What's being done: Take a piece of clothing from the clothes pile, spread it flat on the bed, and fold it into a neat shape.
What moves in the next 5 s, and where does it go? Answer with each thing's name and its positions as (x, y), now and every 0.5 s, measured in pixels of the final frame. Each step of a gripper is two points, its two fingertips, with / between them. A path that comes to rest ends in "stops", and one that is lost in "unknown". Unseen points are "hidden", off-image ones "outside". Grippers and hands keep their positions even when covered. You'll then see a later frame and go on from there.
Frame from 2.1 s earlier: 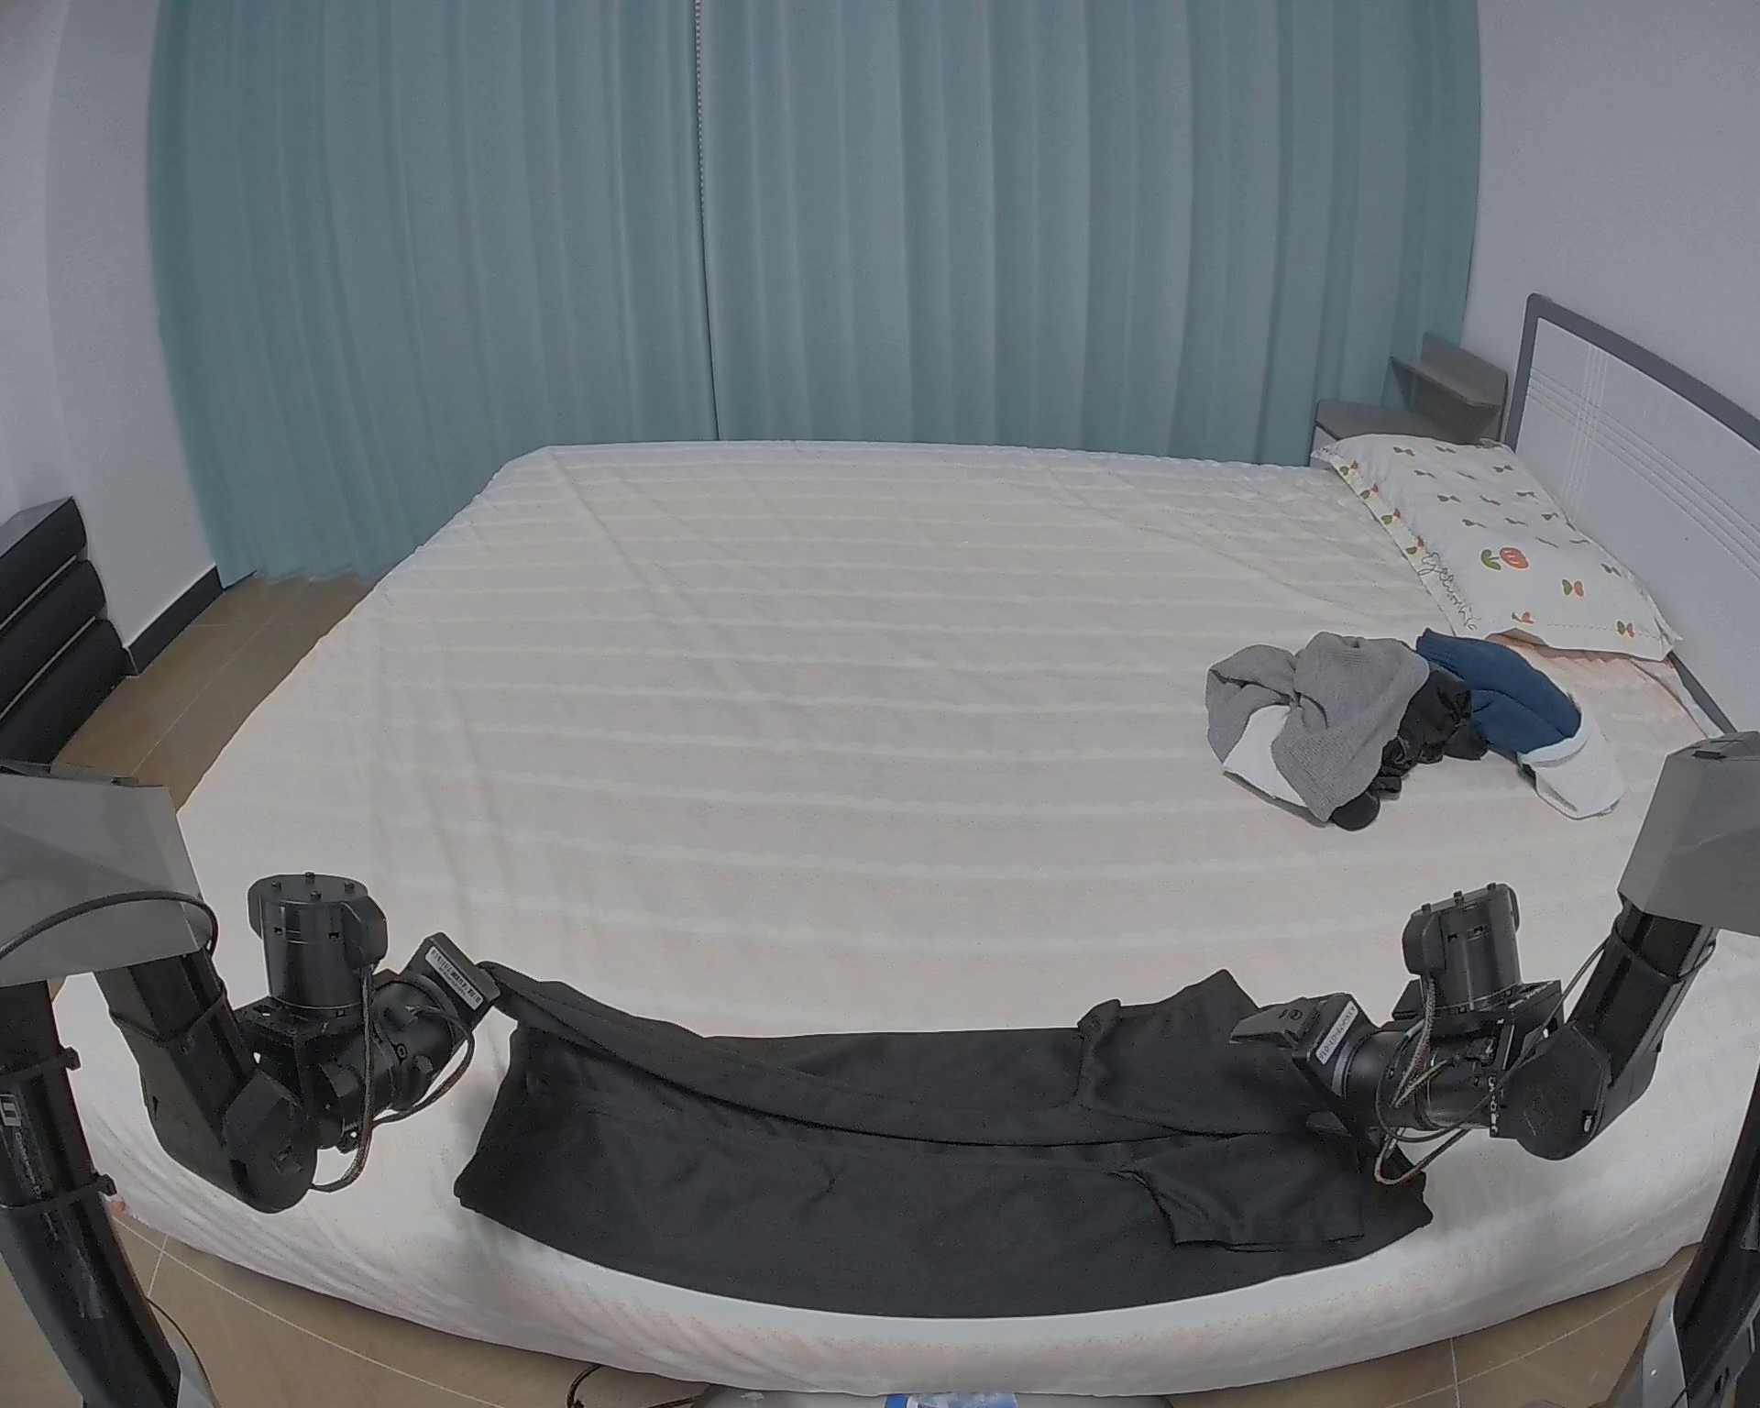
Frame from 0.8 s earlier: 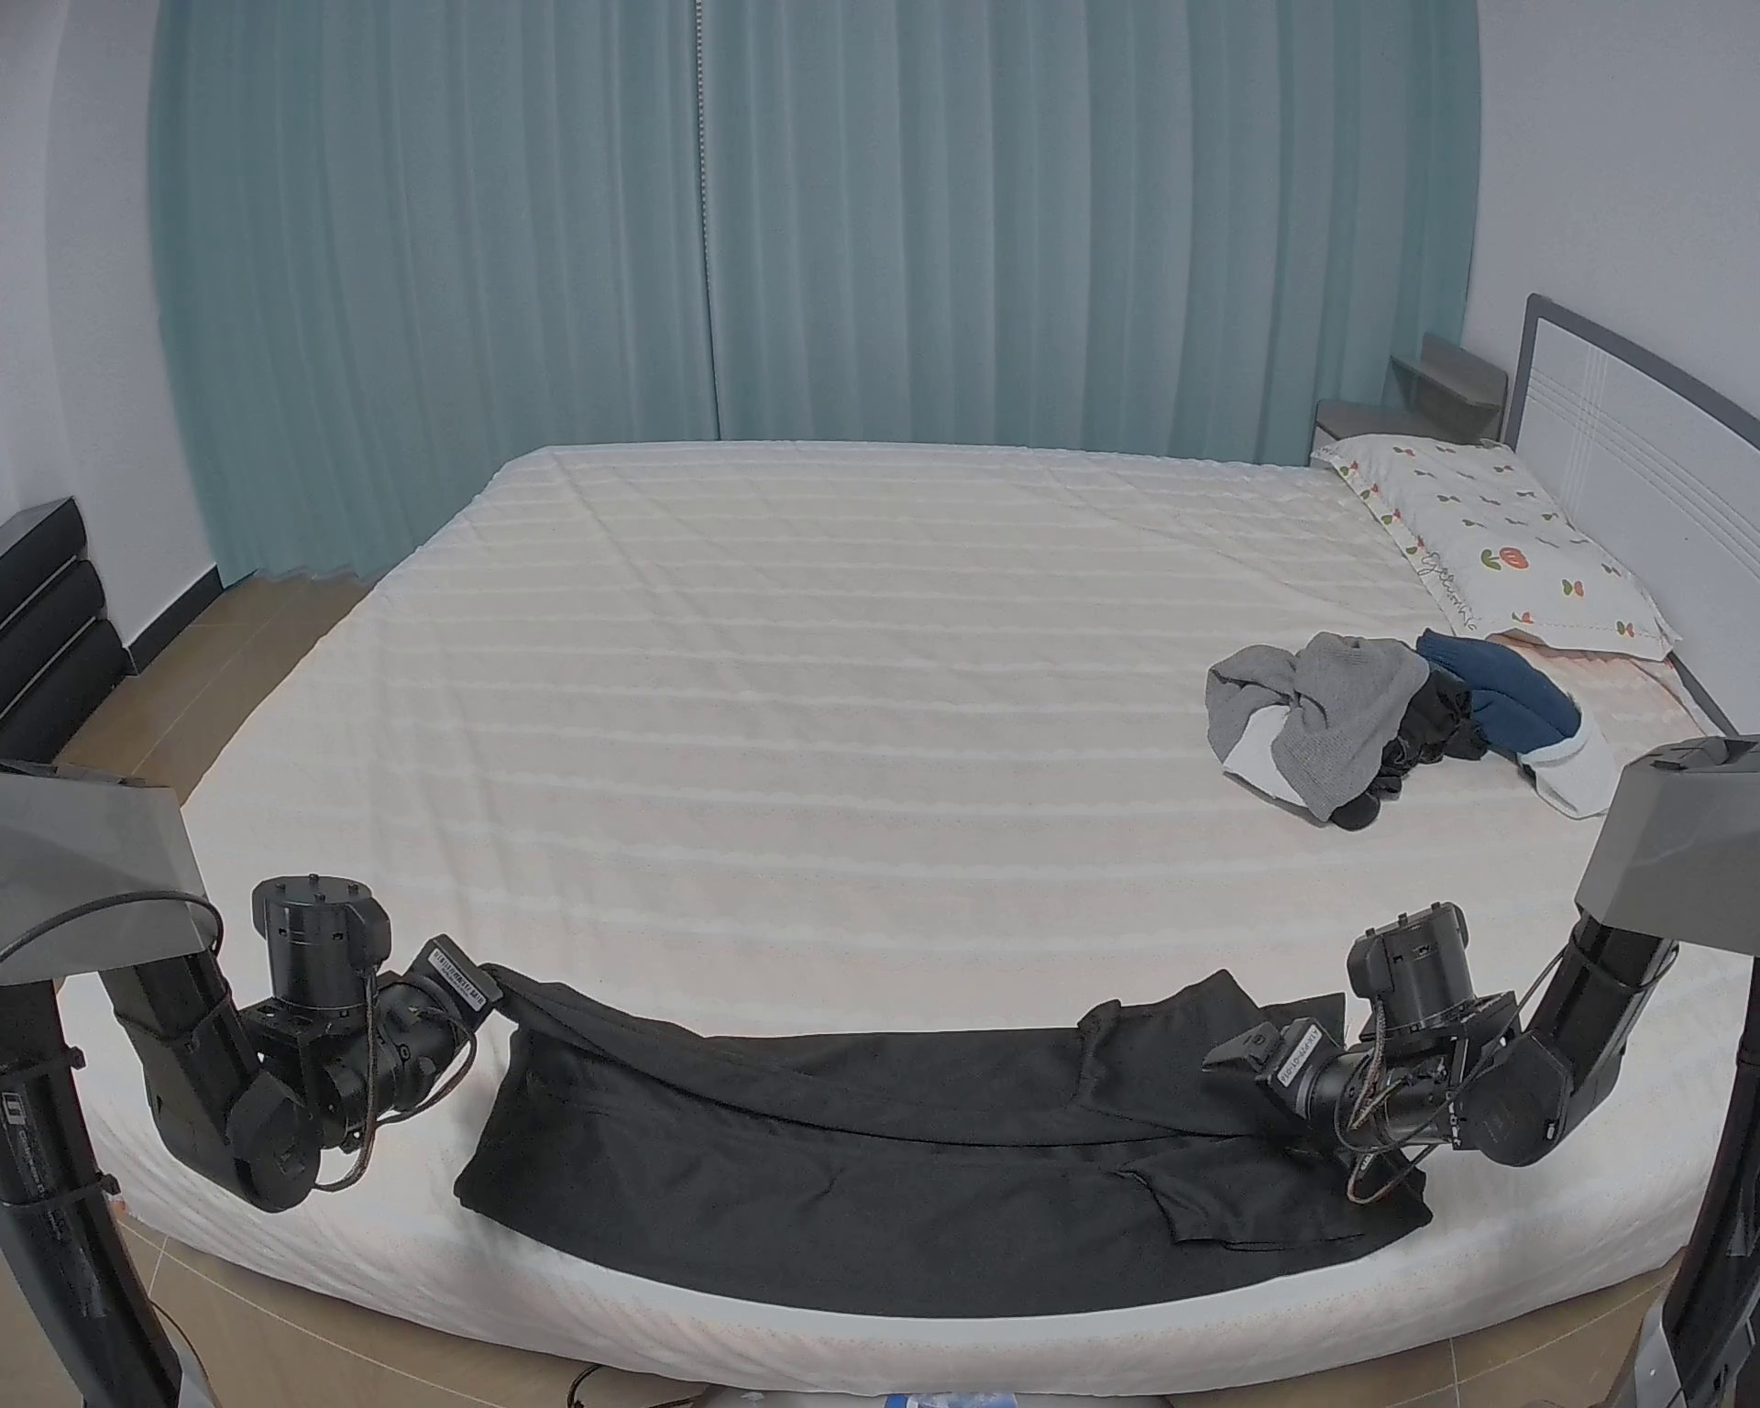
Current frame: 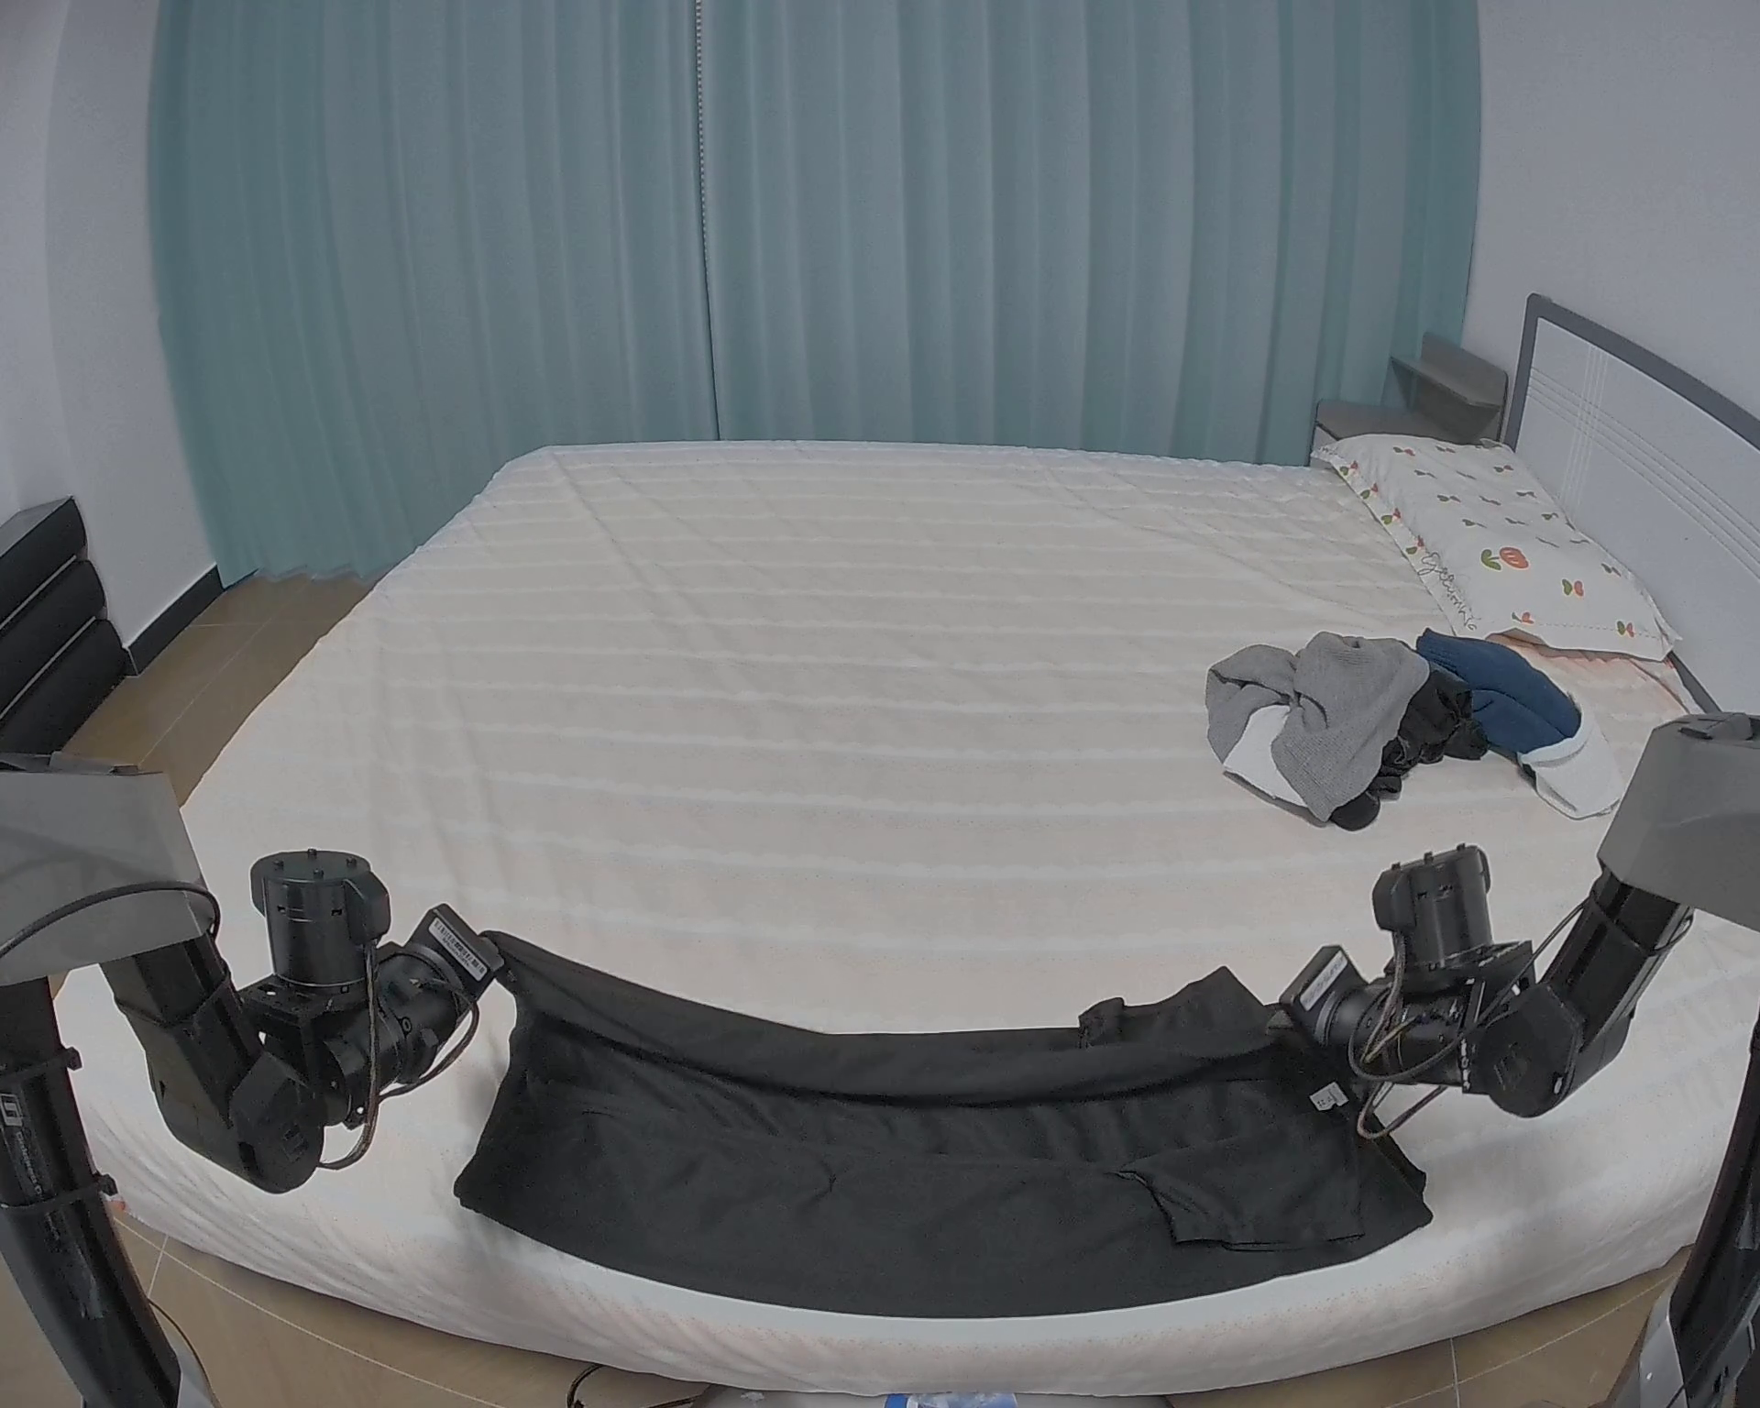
black shirt: (938, 1144) (932, 1101) (929, 1088) (936, 1126) (942, 1151) stops
robot's left gripper: (484, 952)/(488, 947) (464, 856)/(468, 851) (460, 870)/(463, 865) (461, 961)/(466, 957) (473, 1069)/(478, 1066) (437, 1104)/(534, 1059) (443, 1004)/(518, 930) (504, 1011)/(563, 954) (501, 1003)/(505, 998) (506, 1013)/(546, 966) (518, 1004)/(545, 977)
robot's right gripper: (1284, 1004)/(1288, 1009) (1315, 870)/(1318, 876) (1311, 850)/(1313, 856) (1307, 971)/(1310, 975) (1289, 1071)/(1294, 1073) (1266, 1026)/(1349, 1077) (1313, 948)/(1380, 1020) (1317, 947)/(1372, 1027) (1313, 957)/(1368, 1037) (1313, 959)/(1366, 1039) (1306, 964)/(1354, 1049)

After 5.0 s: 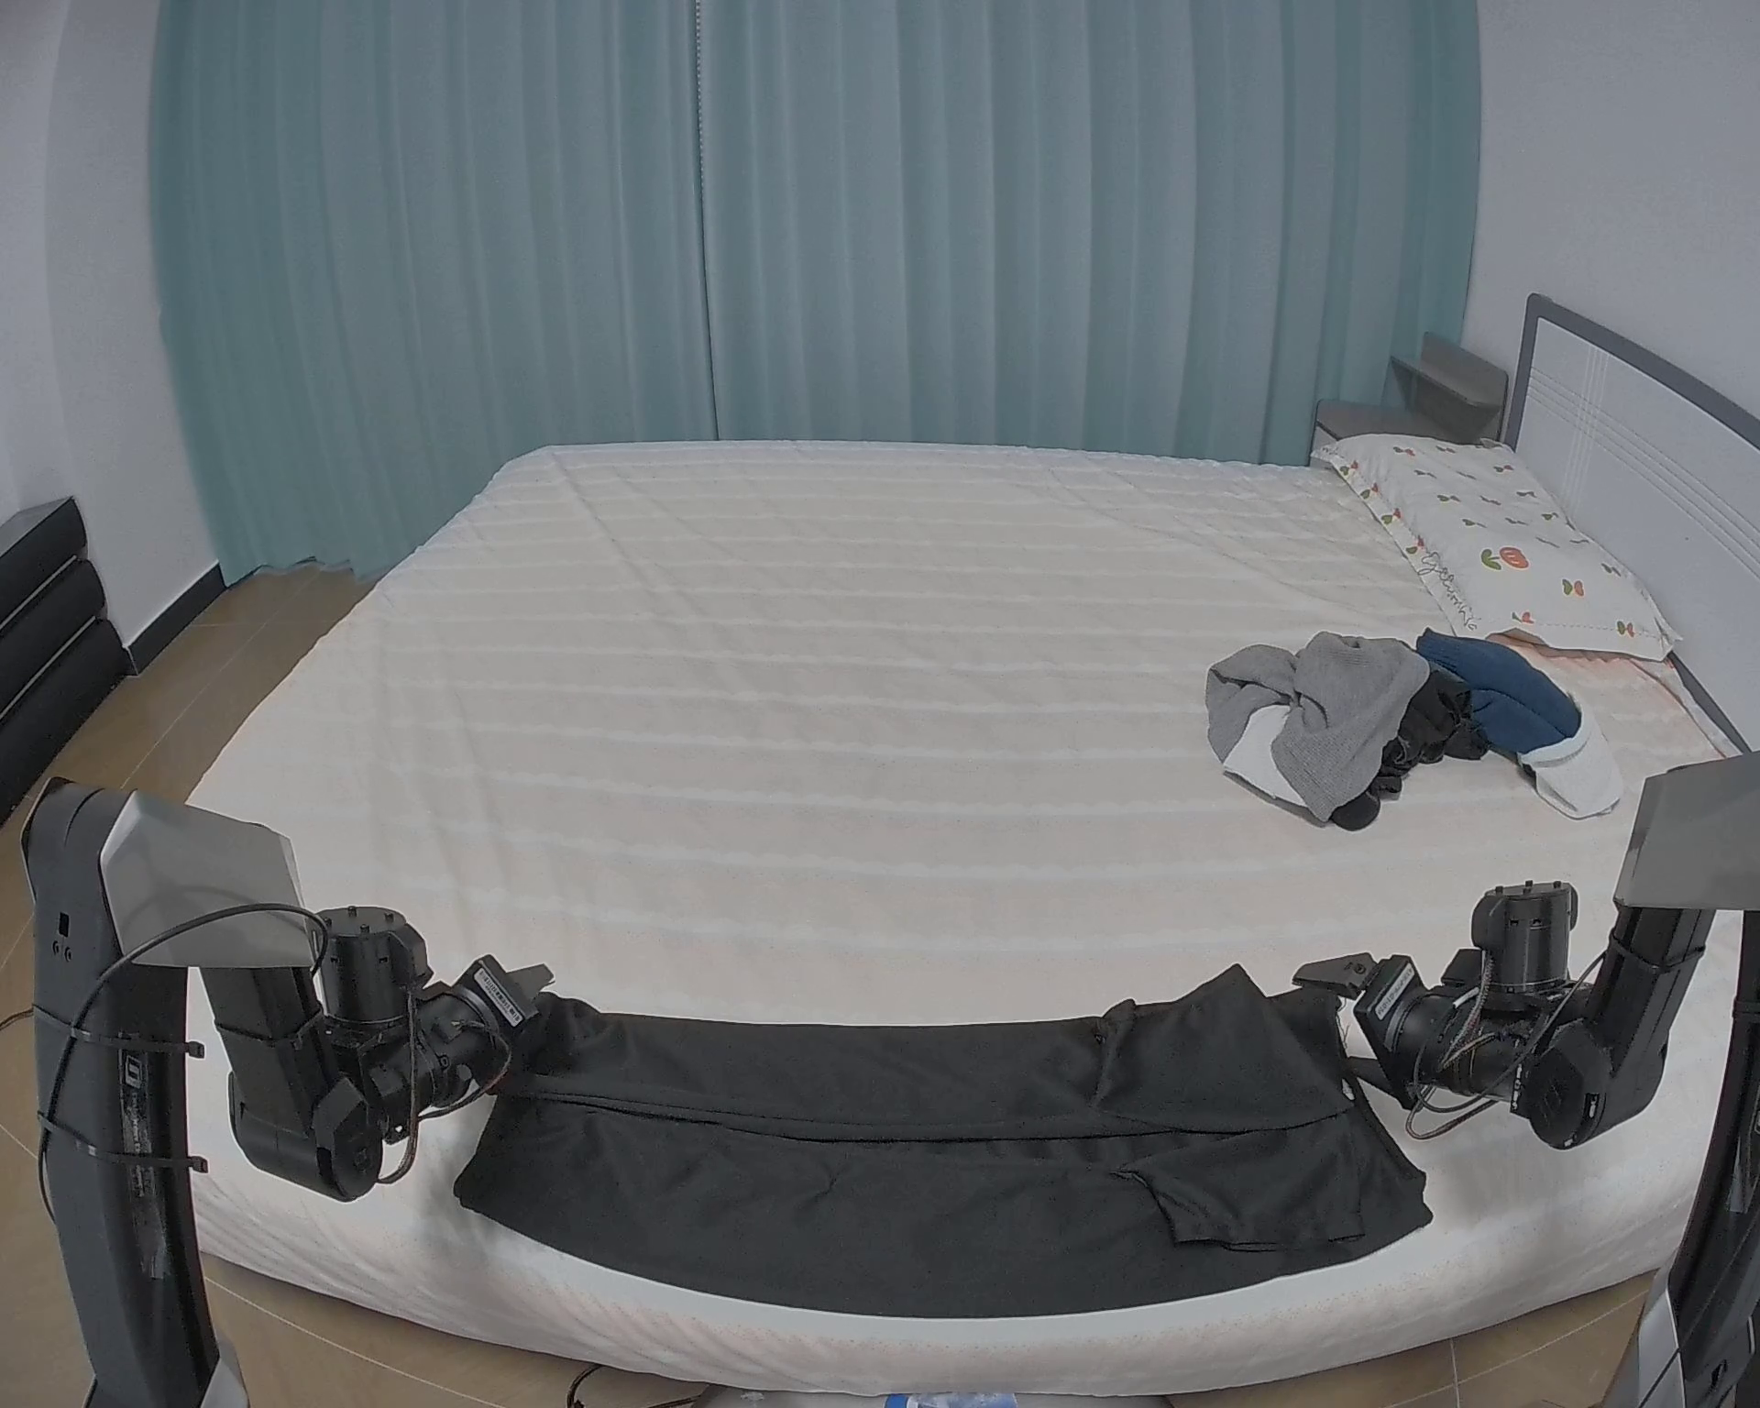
black shirt: (943, 1152) (943, 1152) (943, 1152) (943, 1139) (943, 1113) stops
robot's left gripper: (518, 1004)/(545, 977) (493, 1004)/(497, 1000) (479, 1007)/(483, 1003) (475, 1033)/(479, 1029) (487, 1079)/(491, 1076) (454, 1121)/(520, 1067) (466, 1148)/(533, 1100) (474, 1164)/(479, 1161) (445, 1189)/(496, 1169) (422, 1117)/(515, 1072) (468, 1050)/(561, 1011)
robot's right gripper: (1306, 964)/(1354, 1049) (1341, 933)/(1379, 1023) (1348, 928)/(1384, 1019) (1361, 926)/(1395, 1018) (1357, 934)/(1392, 1026) (1355, 939)/(1390, 1030) stops

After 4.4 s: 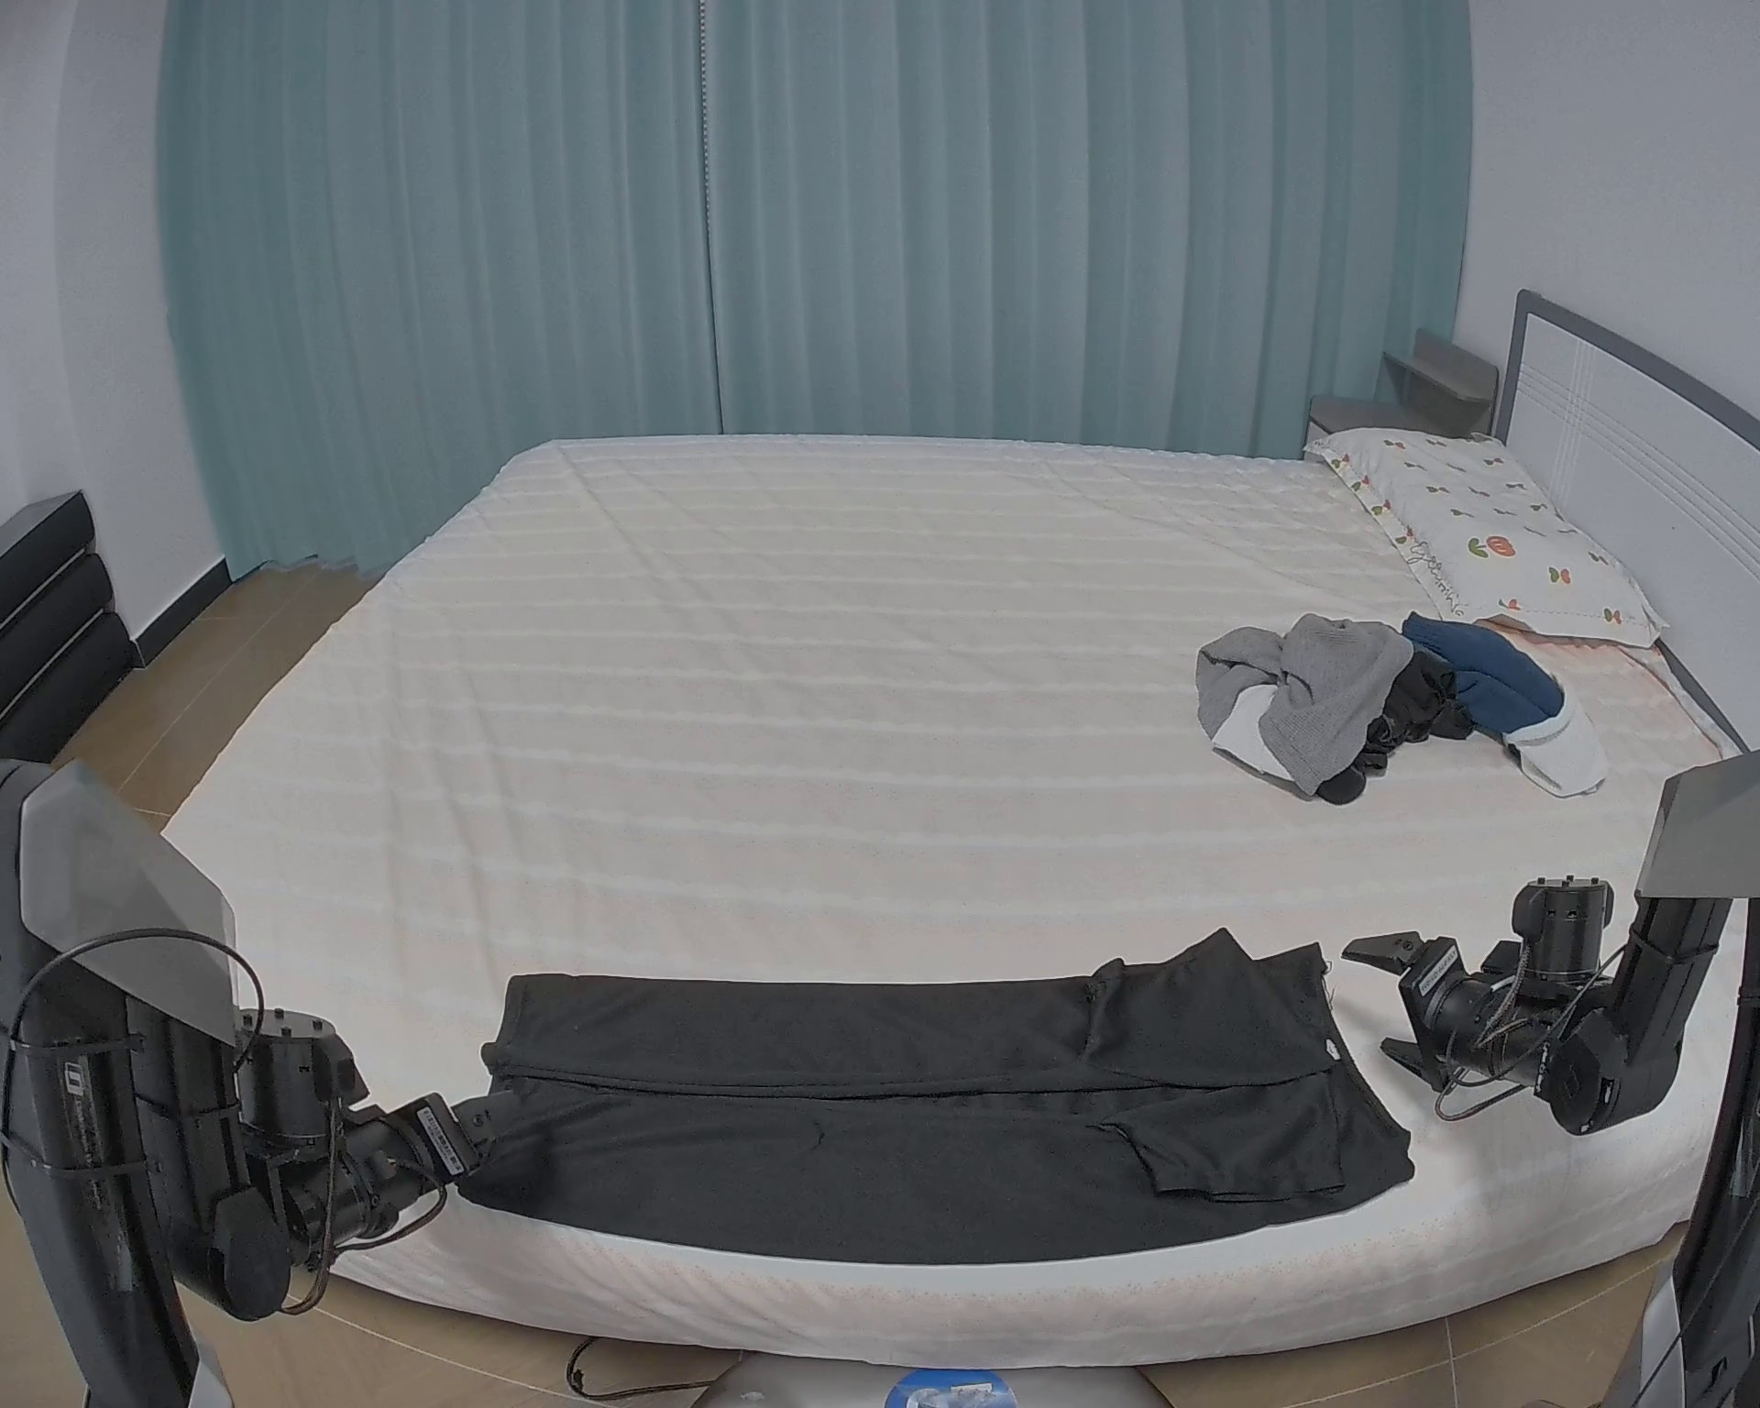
black shirt: (938, 1111) (938, 1111) (938, 1111) (938, 1111) (938, 1111) (935, 1111) (931, 1093) (927, 1070) (885, 1072) (821, 1075) (782, 1079)
robot's left gripper: (416, 1145)/(511, 1102) (461, 1047)/(550, 1002) (476, 1039)/(573, 1016) (502, 1063)/(600, 1047) (543, 1059)/(551, 1057) (536, 1051)/(545, 1049) (539, 1028)/(547, 1025) (550, 999)/(559, 996) (580, 975)/(590, 972) (692, 952)/(703, 949) (819, 948)/(831, 944)

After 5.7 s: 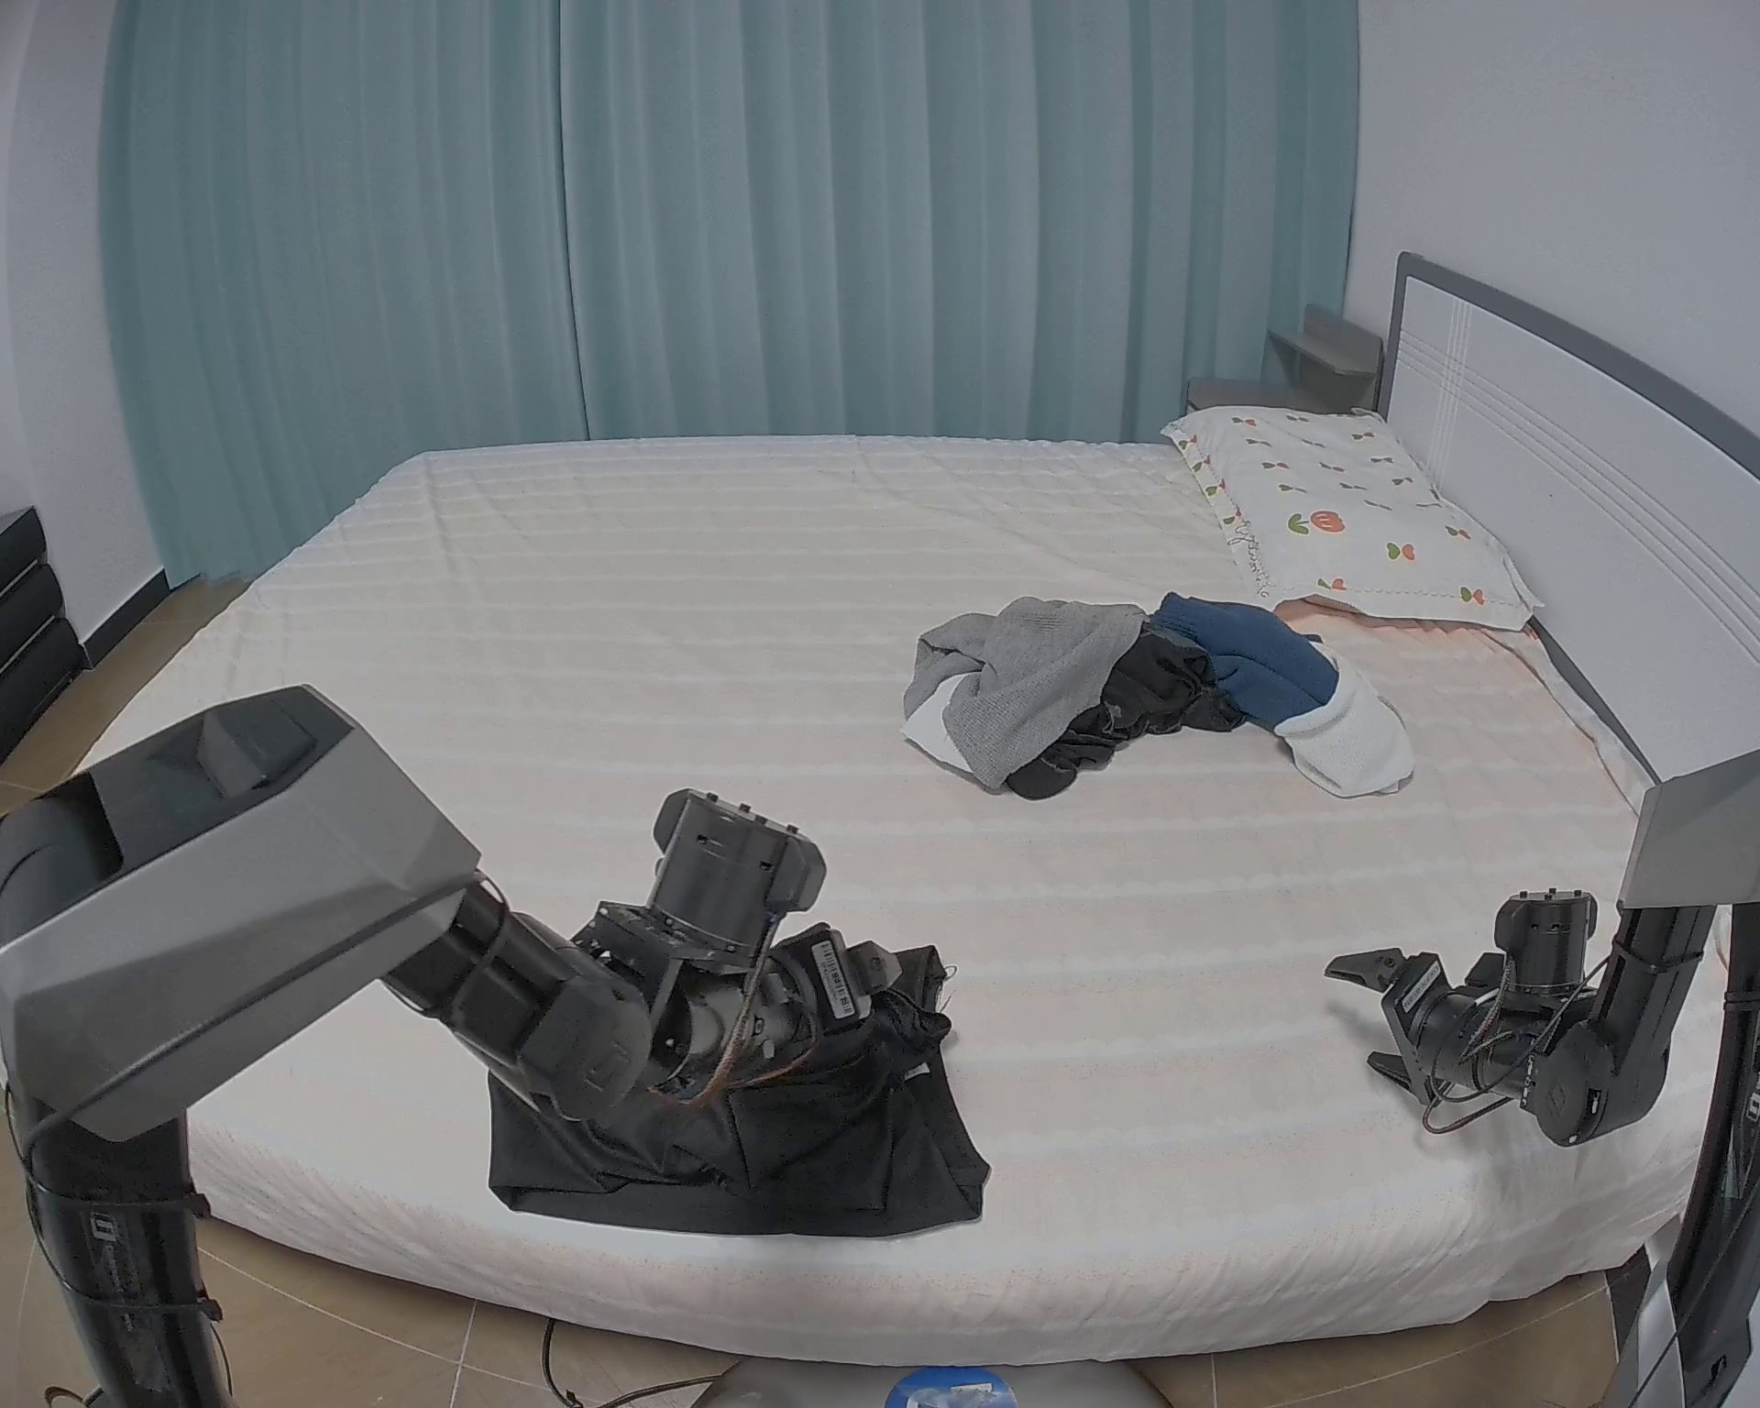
black shirt: (734, 1086) (734, 1086) (743, 1086) (860, 1088) (986, 1089) (1041, 1098) (1056, 1103) stops
robot's left gripper: (747, 1018)/(878, 969) (643, 1039)/(740, 955) (565, 1074)/(639, 980) (545, 1064)/(613, 969) (552, 1069)/(618, 977) stops
robot's right gripper: (1337, 957)/(1375, 1045) (1336, 956)/(1375, 1044) (1284, 959)/(1335, 1042) (1197, 982)/(1275, 1055) (1099, 996)/(1212, 1027) (1084, 1037)/(1208, 1051) (1161, 1073)/(1168, 1074) (1253, 1086)/(1259, 1086) (1275, 1109)/(1339, 1101) (1247, 1031)/(1357, 1038) (1232, 1093)/(1347, 1083)

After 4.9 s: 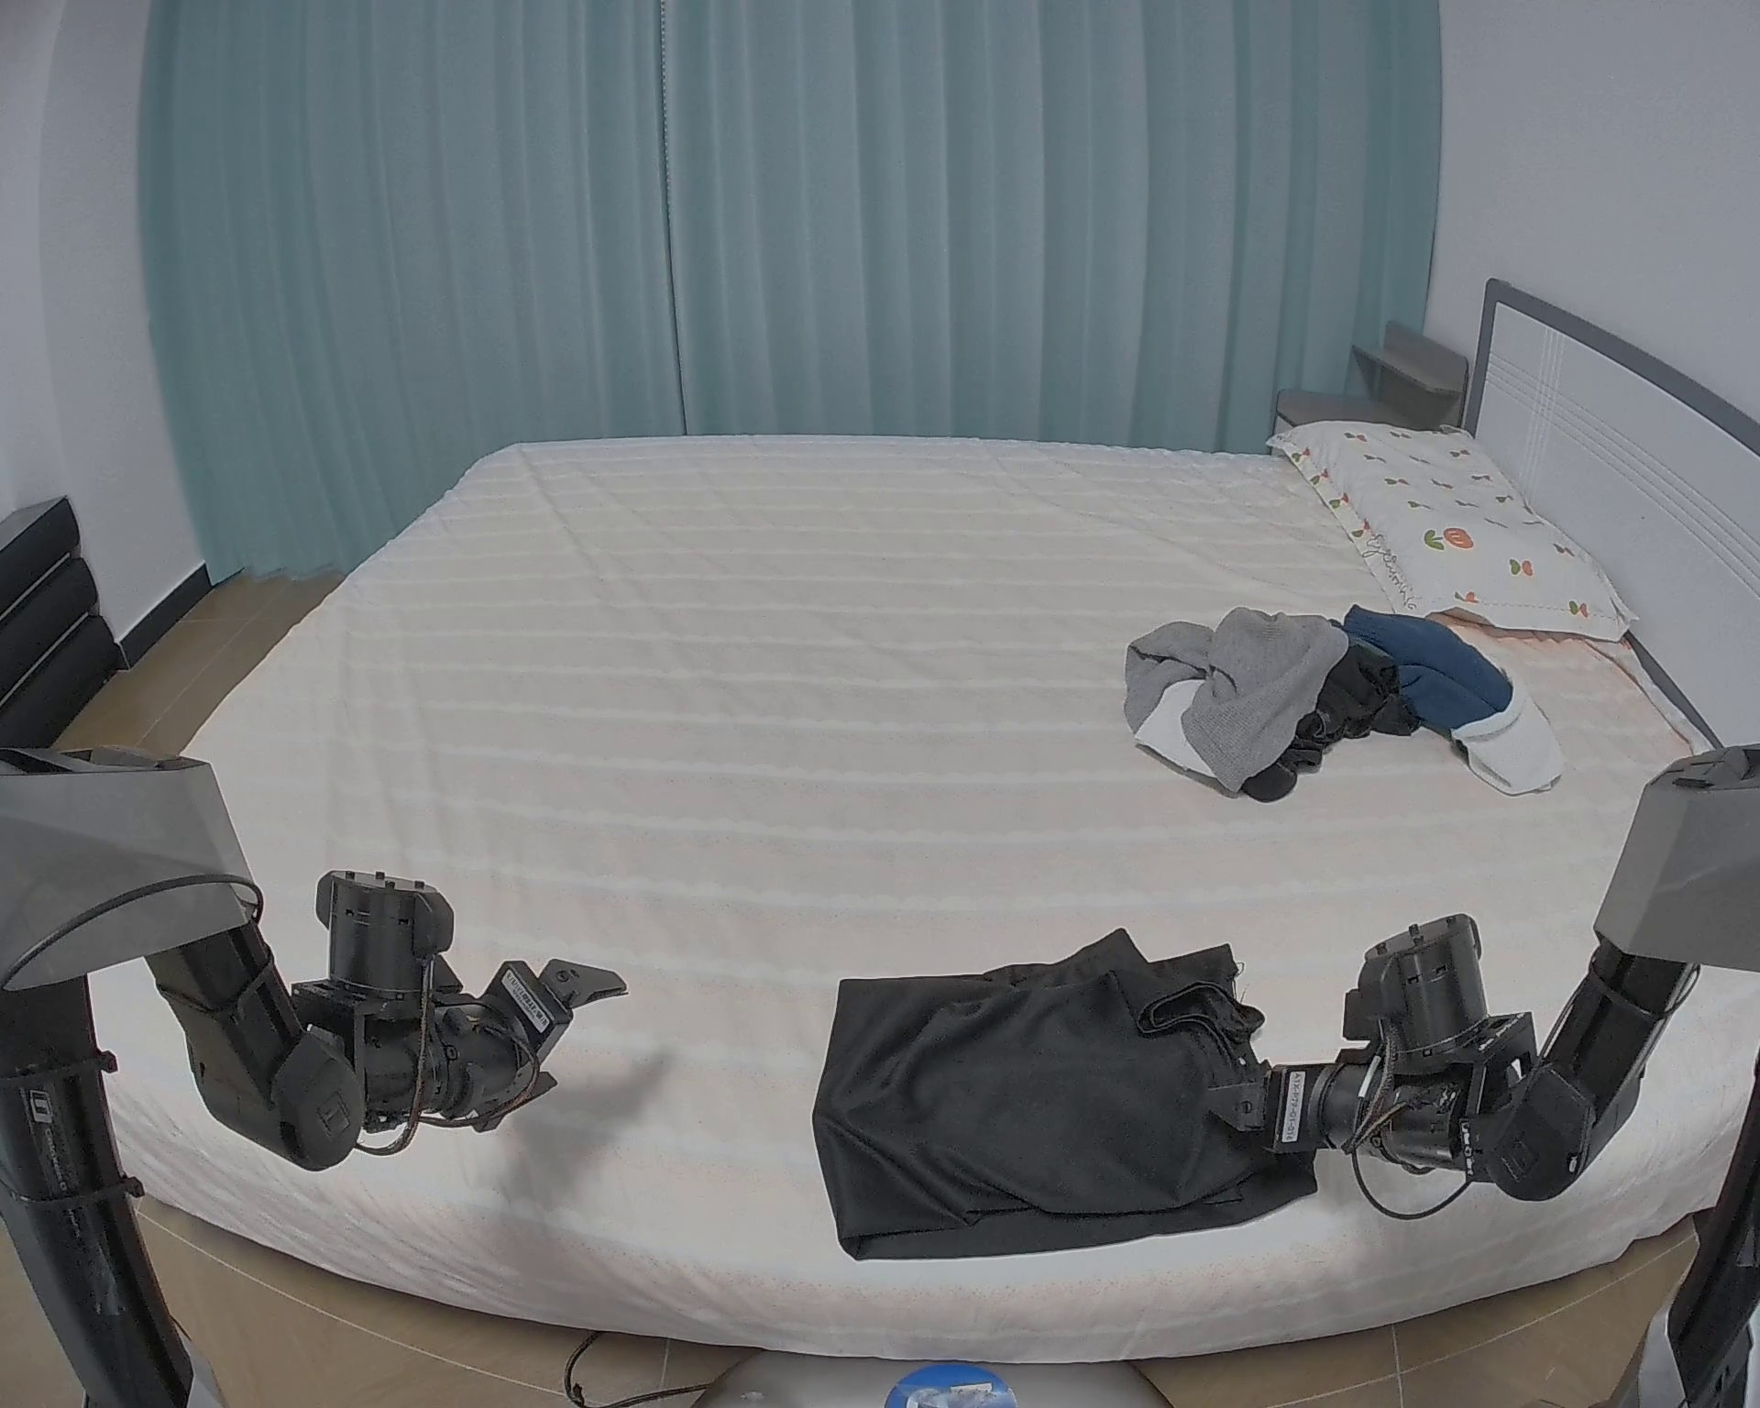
robot's right gripper: (1222, 1081)/(1337, 1076) (1303, 1111)/(1414, 1081) (1226, 971)/(1337, 975) (1070, 937)/(1166, 987) (1039, 927)/(1135, 977) (1044, 971)/(1137, 1018) (1136, 893)/(1217, 950) (1178, 889)/(1255, 934) (1158, 894)/(1233, 931) (1137, 924)/(1214, 954) (1184, 939)/(1188, 941)

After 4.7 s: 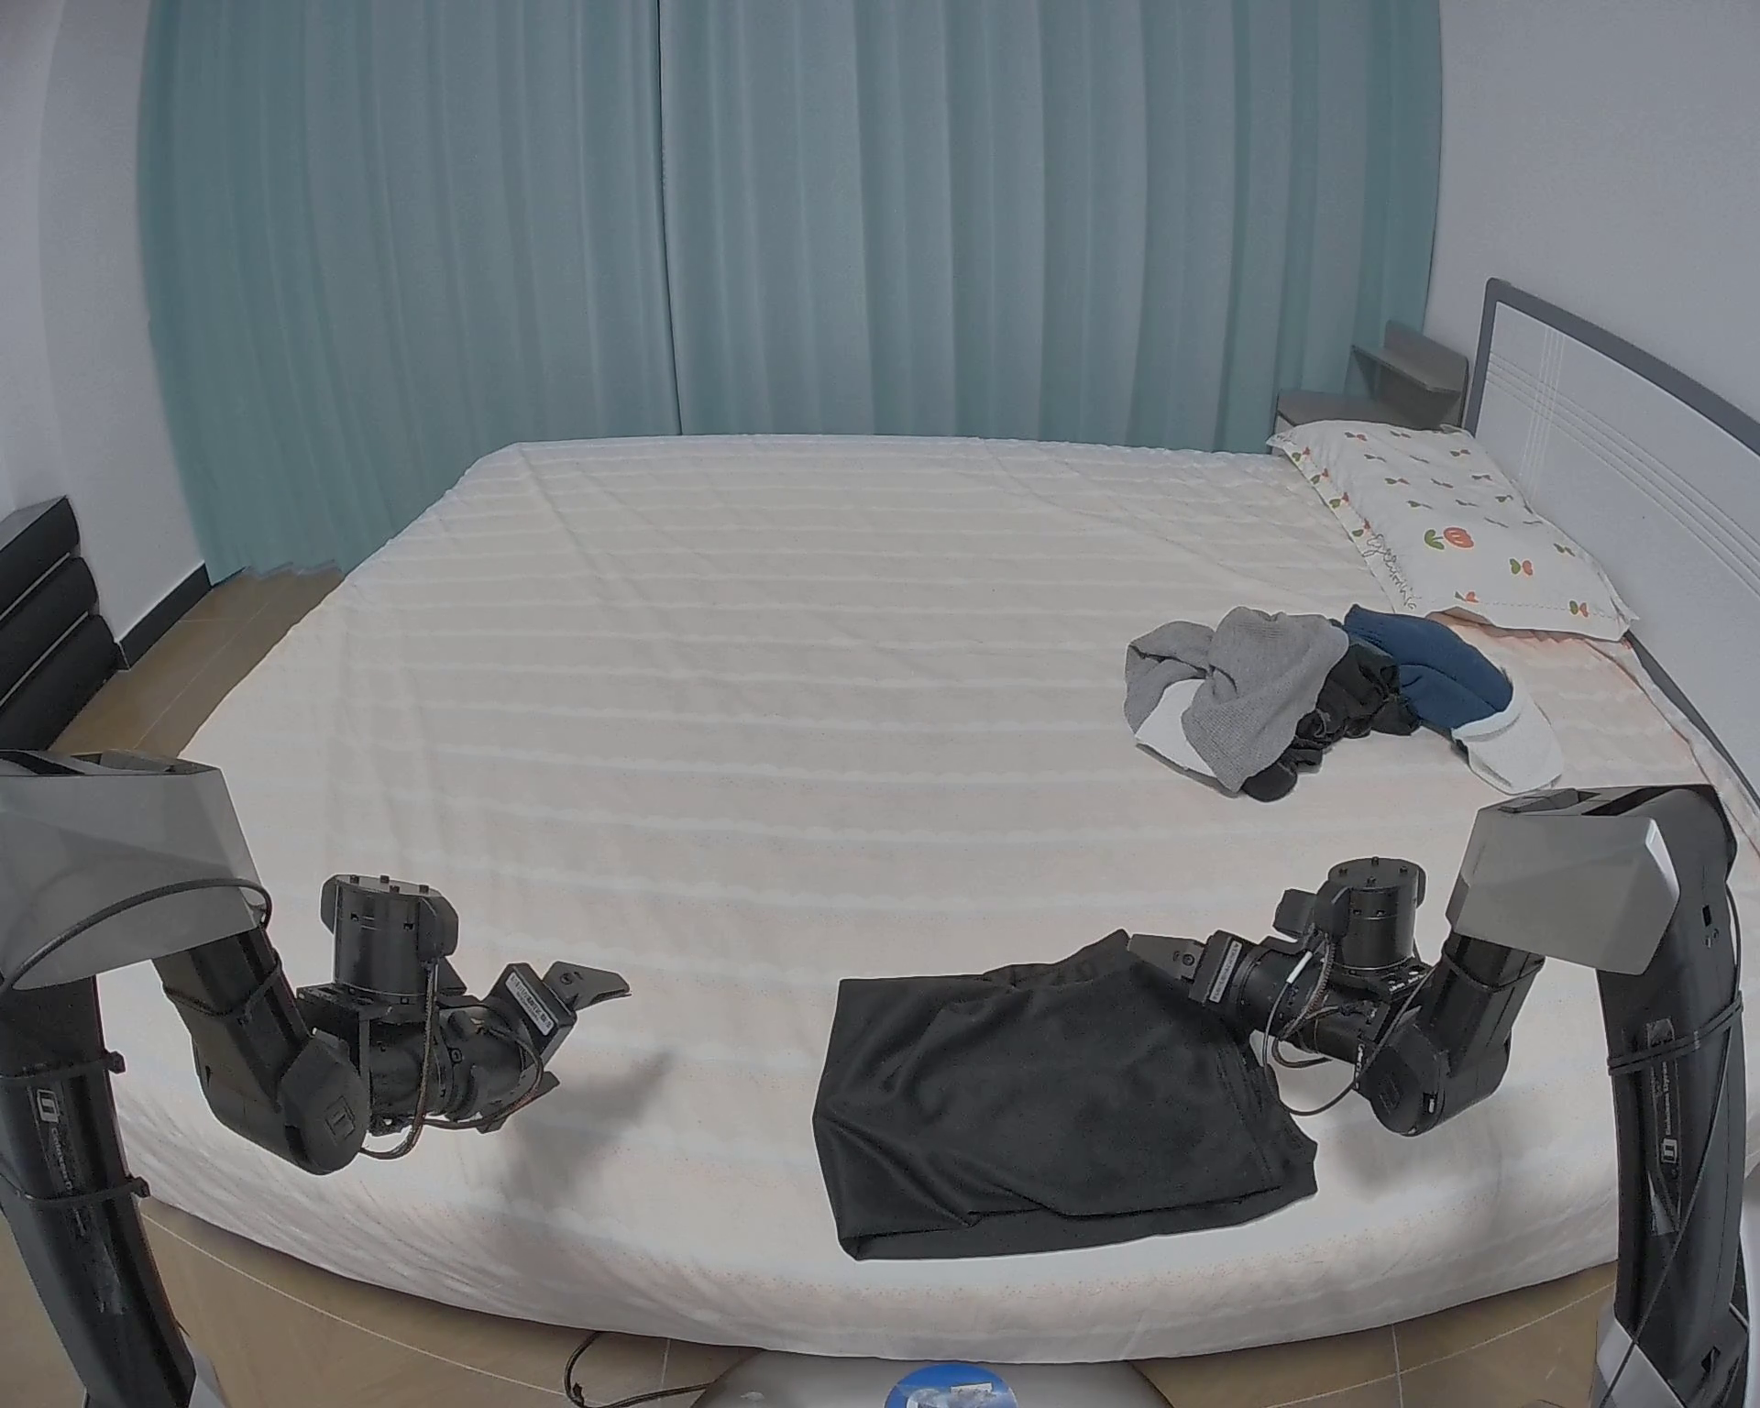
black shirt: (1056, 1103) (1057, 1102) (1061, 1096) (1060, 1090) (1059, 1084) (1056, 1059) (1056, 1059) (1059, 1059) stops
robot's right gripper: (1140, 928)/(1208, 955) (1201, 931)/(1205, 933) (1239, 920)/(1243, 922) (1224, 895)/(1277, 927) (1218, 973)/(1288, 1015) (1209, 1035)/(1280, 1068) (1226, 1077)/(1259, 1088) (1279, 1090)/(1283, 1090) (1314, 1100)/(1318, 1100) (1274, 1053)/(1357, 1059) (1221, 883)/(1300, 923)

